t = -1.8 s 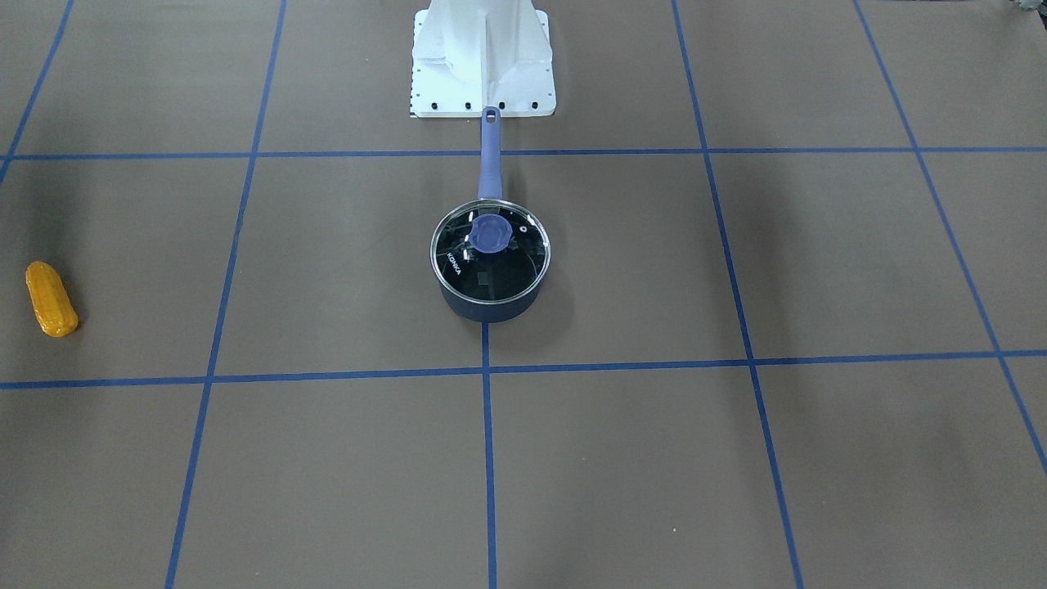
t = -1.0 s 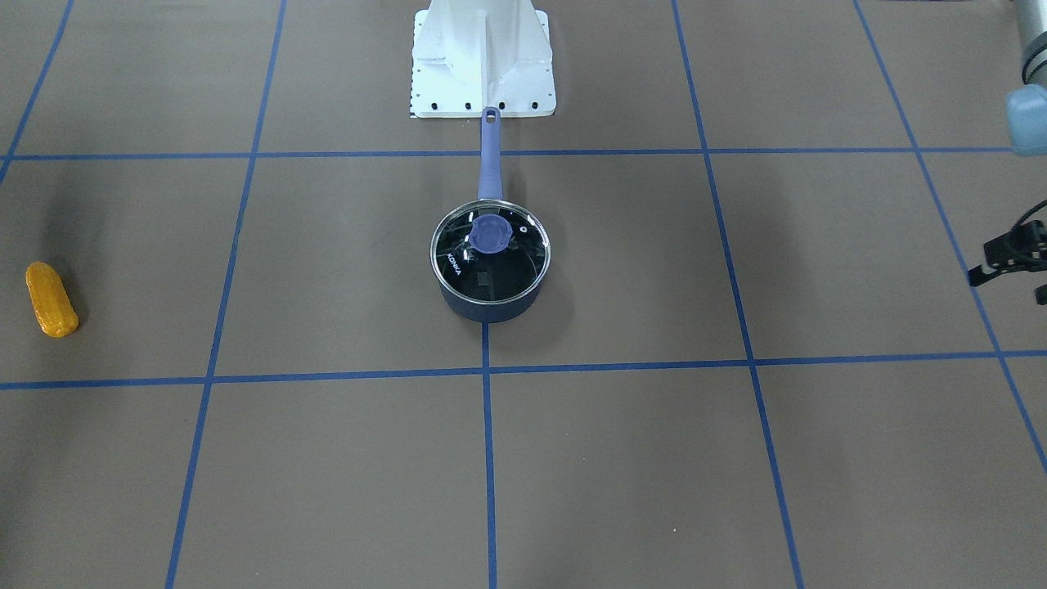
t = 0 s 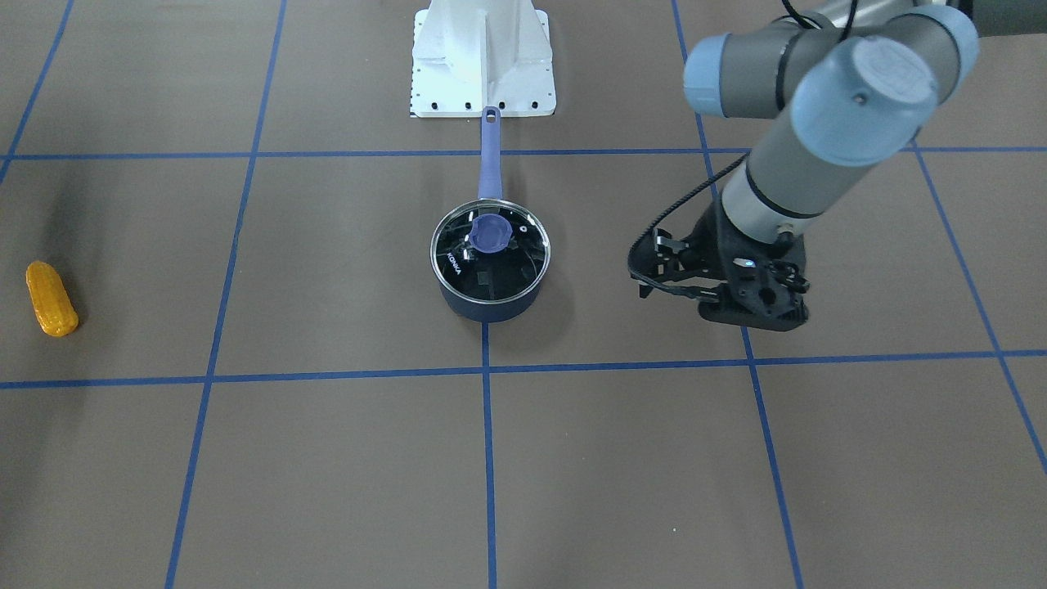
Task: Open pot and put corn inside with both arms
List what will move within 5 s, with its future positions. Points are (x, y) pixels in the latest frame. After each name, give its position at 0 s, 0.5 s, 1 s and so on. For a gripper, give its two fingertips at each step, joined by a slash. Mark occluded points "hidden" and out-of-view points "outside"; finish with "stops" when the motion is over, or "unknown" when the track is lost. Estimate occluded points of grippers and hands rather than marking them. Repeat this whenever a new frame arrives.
yellow corn cob: (51, 299) (51, 299) (51, 299) (51, 299) (51, 299) (51, 299) (48, 301) (47, 310) (52, 315) (65, 311) (78, 308)
robot's left gripper: (721, 306)/(650, 295) (596, 261)/(524, 253) (557, 242)/(488, 233) (553, 239)/(484, 230) (554, 238)/(485, 229) (556, 238)/(487, 229) (556, 238)/(487, 229) (551, 233)/(483, 224) (532, 221)/(470, 210) (518, 237)/(459, 223) (519, 240)/(460, 227)
robot's right gripper: outside (25, 282)/outside (59, 279)/outside (77, 281)/(16, 306) (76, 283)/(22, 307) (73, 288)/(32, 306) (63, 293)/(39, 304) (58, 304)/(33, 315) (70, 304)/(43, 315) (91, 297)/(61, 309) (99, 293)/(68, 305)

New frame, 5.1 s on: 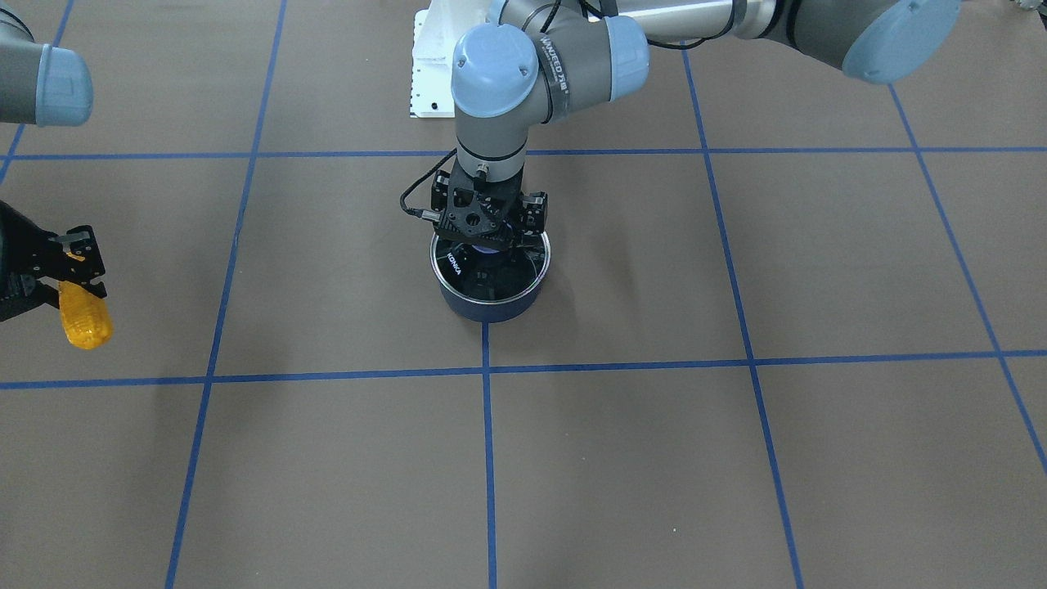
yellow corn cob: (80, 308) (84, 305) (92, 301) (164, 285) (292, 260) (419, 234) (473, 238) (484, 256) (491, 268) stops
glass lid with blue knob: (491, 250) (487, 250) (483, 248) (532, 254) (630, 269) (727, 285) (778, 293) (793, 296) (805, 300) (809, 308) (811, 312)
robot's left gripper: (519, 241)/(460, 228) (511, 245)/(462, 234) (504, 242)/(466, 232) (515, 243)/(476, 233) (613, 255)/(571, 243) (748, 276)/(705, 260) (818, 287)/(775, 270) (828, 290)/(785, 273) (835, 302)/(795, 285) (841, 312)/(804, 295) (843, 310)/(807, 294)
robot's right gripper: (99, 292)/(69, 305) (103, 291)/(72, 303) (106, 289)/(76, 302) (159, 274)/(130, 287) (311, 242)/(284, 252) (432, 216)/(408, 226) (488, 215)/(465, 223) (493, 217)/(469, 226) (512, 212)/(456, 234) (495, 230)/(433, 253) (477, 242)/(414, 264)

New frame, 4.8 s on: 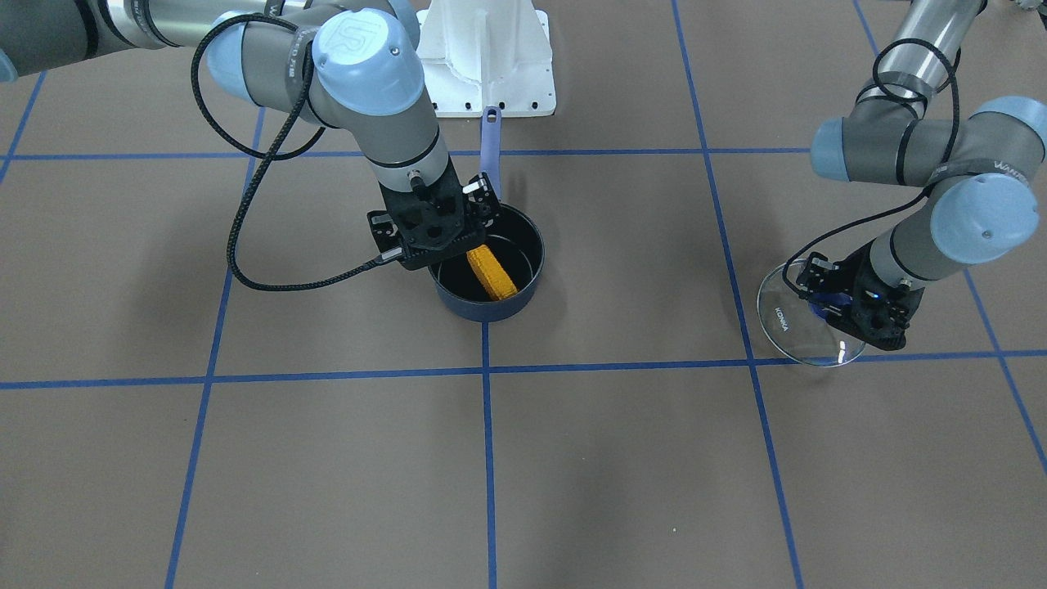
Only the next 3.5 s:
robot's left gripper: (841, 312)/(806, 295) (844, 310)/(806, 292) (839, 307)/(793, 284) (892, 328)/(832, 302) (1008, 340)/(936, 319) outside/(979, 309) outside/(1031, 272) outside
robot's right gripper: (482, 240)/(418, 262) (473, 243)/(410, 265) (467, 247)/(403, 269) (423, 278)/(354, 296) (260, 350)/(178, 356) (42, 358)/outside outside outside

